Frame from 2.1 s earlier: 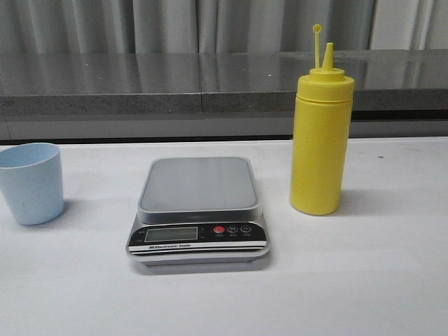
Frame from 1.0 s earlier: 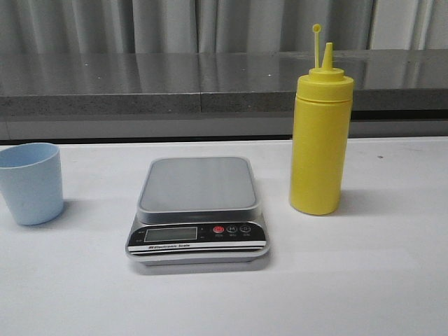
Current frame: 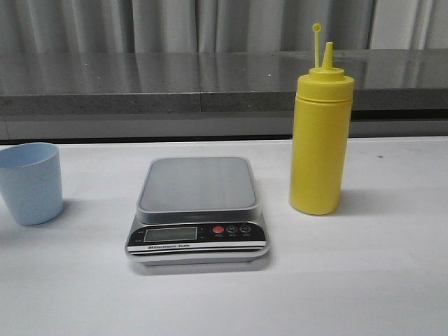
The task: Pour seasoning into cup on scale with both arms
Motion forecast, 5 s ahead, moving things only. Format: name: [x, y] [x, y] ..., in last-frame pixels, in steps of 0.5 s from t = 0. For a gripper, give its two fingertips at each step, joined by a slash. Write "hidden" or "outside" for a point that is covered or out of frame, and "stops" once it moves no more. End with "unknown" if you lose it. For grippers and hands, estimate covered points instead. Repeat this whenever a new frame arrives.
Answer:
light blue plastic cup: [30, 183] [30, 183] [30, 183] [34, 177] [54, 146] [111, 134] [178, 127] [191, 143] [192, 150] stops
robot's left gripper: outside outside outside/[6, 160] outside [13, 147]/[15, 146] [91, 69]/[93, 68] [162, 90]/[164, 90] [170, 124]/[172, 124] [169, 124]/[174, 125] [152, 101]/[184, 103] [21, 5]/[59, 2]

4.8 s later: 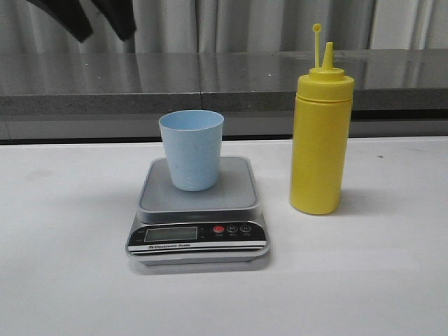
robot's left gripper: [84, 30]/[119, 28] outside outside stops
robot's right gripper: outside outside outside outside outside outside outside outside outside [417, 73]/outside [380, 107]/[432, 102]

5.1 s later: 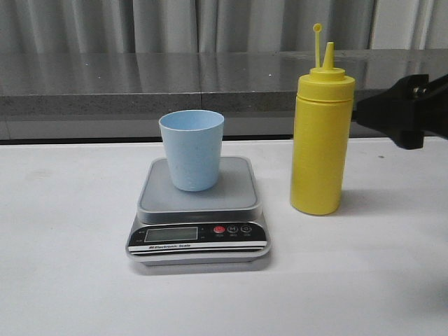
yellow squeeze bottle: [321, 136] [321, 136] [321, 136] [321, 136] [322, 133] [323, 118] [296, 91] [294, 81] [283, 78] [275, 74] [273, 64]
robot's right gripper: [371, 112]/[422, 107] [334, 161]/[378, 156] [311, 133]/[351, 126] [295, 121]/[333, 114] [293, 131]/[323, 124] [295, 116]/[325, 105] [270, 103]/[291, 75] [276, 97]/[282, 60] [266, 99]/[264, 60] [260, 97]/[250, 59] [262, 88]/[248, 50]

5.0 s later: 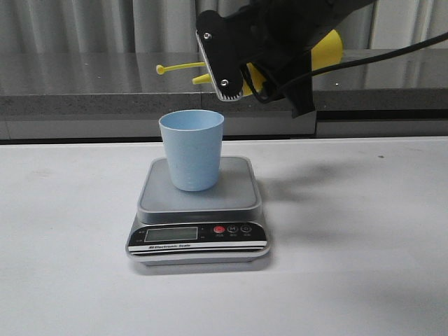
yellow squeeze bottle: [273, 64] [274, 66] [269, 77] [286, 67] [309, 51] [346, 95] [333, 86] [320, 120] [316, 136] [318, 135] [321, 136]
robot's right gripper: [262, 88]/[248, 50] [257, 89]/[253, 49] [245, 91]/[254, 53] [257, 68]/[285, 48] [282, 37]/[315, 34] [316, 90]/[353, 80] [304, 84]/[339, 74] [291, 118]/[323, 106] [287, 133]/[319, 122] [280, 135]/[319, 120] [283, 140]/[324, 124]

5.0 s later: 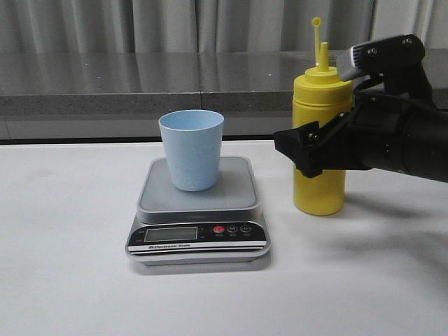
yellow squeeze bottle: [321, 136] [329, 138] stops
robot's right gripper: [283, 140]/[324, 124] [302, 162]/[345, 148] [331, 164]/[379, 152] [413, 78]/outside outside outside outside outside outside stops

